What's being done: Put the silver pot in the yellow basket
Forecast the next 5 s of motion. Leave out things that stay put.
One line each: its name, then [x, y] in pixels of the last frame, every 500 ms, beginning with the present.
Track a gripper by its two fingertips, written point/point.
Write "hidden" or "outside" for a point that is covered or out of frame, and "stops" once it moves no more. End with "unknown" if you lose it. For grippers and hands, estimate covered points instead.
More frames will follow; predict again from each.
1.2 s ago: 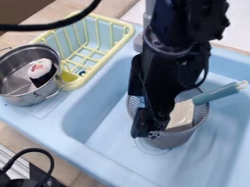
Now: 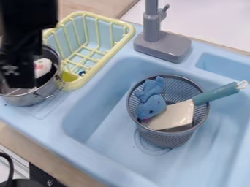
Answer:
silver pot: [27, 75] [27, 75] [27, 75] [26, 73] [23, 71] [23, 67] [35, 52] [52, 38] [69, 33] [83, 36] [87, 39]
toy sushi roll: [42, 73] [42, 73] [42, 73] [41, 70] [39, 67] [39, 61] [50, 45] [66, 32] [83, 28] [96, 31] [101, 34]
black robot gripper: [22, 86]/[30, 55] [16, 98]/[23, 66] [10, 110]/[16, 76] [11, 110]/[16, 83] [17, 103]/[19, 88] [24, 94]/[25, 88] [35, 73]/[37, 68] [51, 57]/[53, 52] [67, 51]/[69, 46] [78, 53]/[80, 48] [83, 58]/[88, 48]

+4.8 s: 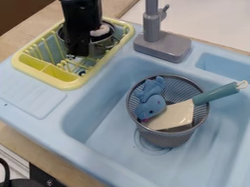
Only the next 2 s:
black robot gripper: [82, 55]/[84, 50] [84, 61]/[94, 45] [81, 69]/[98, 39] [76, 64]/[92, 32] [70, 57]/[86, 18]

